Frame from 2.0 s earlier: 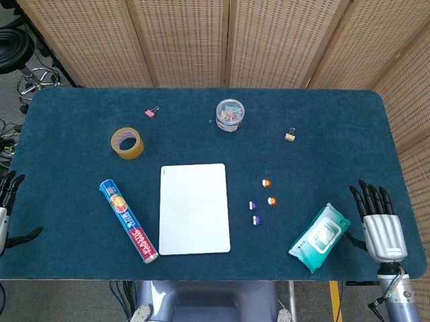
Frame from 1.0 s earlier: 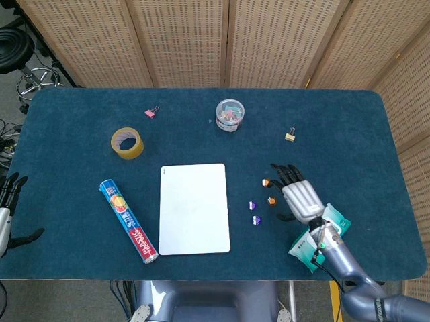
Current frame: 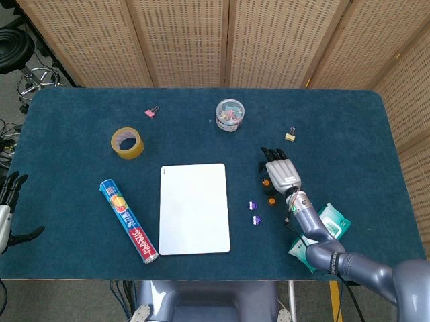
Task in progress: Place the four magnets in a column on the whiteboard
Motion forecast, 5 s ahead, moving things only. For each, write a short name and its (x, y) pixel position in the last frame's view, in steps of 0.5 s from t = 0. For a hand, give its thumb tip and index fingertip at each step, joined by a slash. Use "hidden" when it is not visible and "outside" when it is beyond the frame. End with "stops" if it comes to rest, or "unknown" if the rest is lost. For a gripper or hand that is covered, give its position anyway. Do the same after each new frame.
orange round magnet: (266, 182) (266, 182) (266, 182) (266, 182) (262, 182) (254, 181) (229, 182) (210, 188) stops
right robot hand: (264, 188)/(260, 171) (265, 187)/(261, 172) (267, 187)/(265, 177) (267, 187)/(265, 178) (263, 186)/(262, 178) (256, 185)/(255, 177) (232, 187)/(230, 178) (213, 193)/(210, 183) (212, 193)/(208, 181) (236, 195)/(228, 178) (264, 205)/(256, 188)

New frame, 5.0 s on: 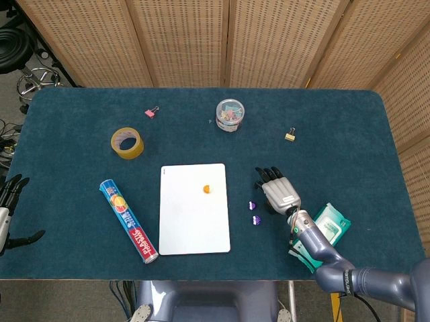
orange round magnet: hidden (271, 201) (271, 201) (271, 201) (272, 200) (265, 200) (246, 199) (214, 200) (211, 199) (210, 201) (209, 203)
right robot hand: (264, 205)/(256, 188) (269, 211)/(261, 191) (273, 207)/(269, 195) (272, 206)/(270, 196) (272, 205)/(270, 196) (265, 204)/(263, 196) (246, 204)/(244, 195) (214, 205)/(210, 197) (211, 205)/(208, 196) (210, 207)/(206, 198) (208, 208)/(204, 199)

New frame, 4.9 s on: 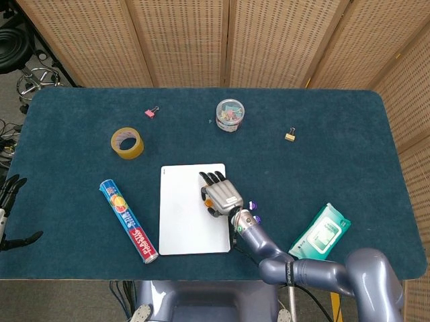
purple round magnet: (253, 205) (253, 205) hidden hidden (253, 205) (253, 206) (252, 206) (246, 205) (218, 215) (206, 218) (207, 221)
right robot hand: (208, 208)/(204, 199) (207, 207)/(202, 198) (237, 215)/(225, 190) (249, 213)/(239, 193) (253, 212)/(249, 200) (254, 211)/(252, 202) (253, 211)/(251, 202) (248, 210)/(246, 201) (220, 221)/(217, 210) (208, 223)/(204, 213) (208, 226)/(205, 216)

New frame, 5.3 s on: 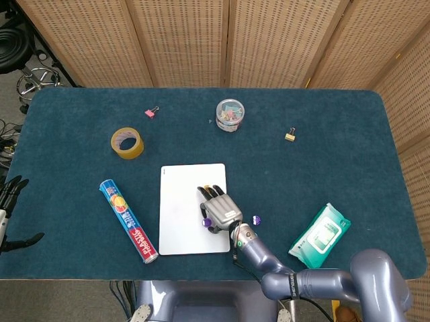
purple round magnet: (256, 220) hidden hidden hidden (256, 220) (256, 220) (256, 220) (255, 221) (238, 224) (212, 231) (205, 234)
right robot hand: (209, 228)/(205, 217) (217, 225)/(210, 210) (235, 224)/(225, 206) (252, 226)/(242, 209) (254, 226)/(247, 213) (255, 225)/(252, 215) (256, 226)/(253, 216) (254, 226)/(251, 217) (238, 230)/(234, 220) (213, 236)/(208, 227) (206, 240)/(202, 230)

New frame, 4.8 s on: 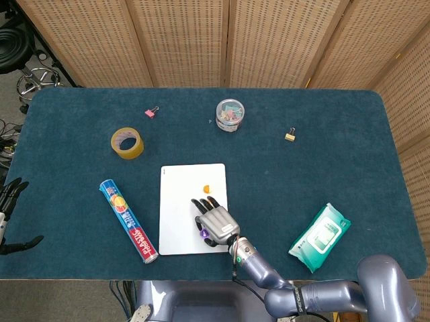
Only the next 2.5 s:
right robot hand: (205, 239)/(200, 229) (207, 241)/(203, 231) (210, 242)/(205, 232) (209, 243)/(205, 233) (220, 238)/(207, 215) (239, 230)/(216, 189)

